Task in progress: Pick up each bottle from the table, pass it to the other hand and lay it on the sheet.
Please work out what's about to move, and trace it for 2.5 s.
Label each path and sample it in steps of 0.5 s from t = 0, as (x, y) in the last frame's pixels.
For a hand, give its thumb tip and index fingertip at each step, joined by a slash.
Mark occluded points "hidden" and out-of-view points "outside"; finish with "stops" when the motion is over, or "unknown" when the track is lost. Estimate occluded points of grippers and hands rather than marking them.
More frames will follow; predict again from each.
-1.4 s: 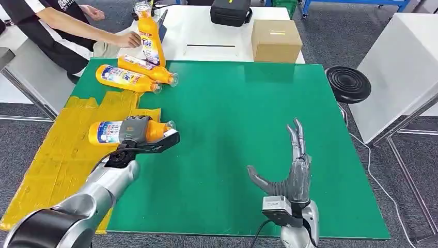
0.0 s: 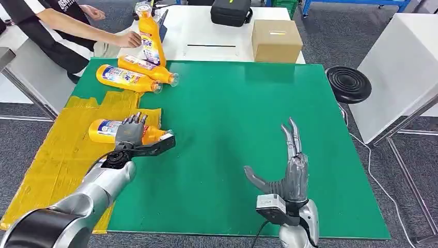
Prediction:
orange detergent bottle: (128, 133) (129, 128) (134, 114) (136, 107) stops
left robot hand: (150, 139)/(146, 115) (149, 129)/(144, 102) (149, 110)/(142, 75) (173, 131)/(165, 89) (204, 175)/(191, 129) (201, 176)/(185, 129)
right robot hand: (246, 166)/(282, 125) (244, 169)/(278, 128) (245, 173)/(280, 133) (252, 179)/(290, 140) (256, 183)/(299, 144) (255, 177)/(300, 138)
human hand on the right: (138, 37)/(141, 42) (122, 36)/(124, 41) (95, 42)/(96, 47) (107, 44)/(109, 48) (135, 33)/(138, 37) (138, 38)/(142, 42)

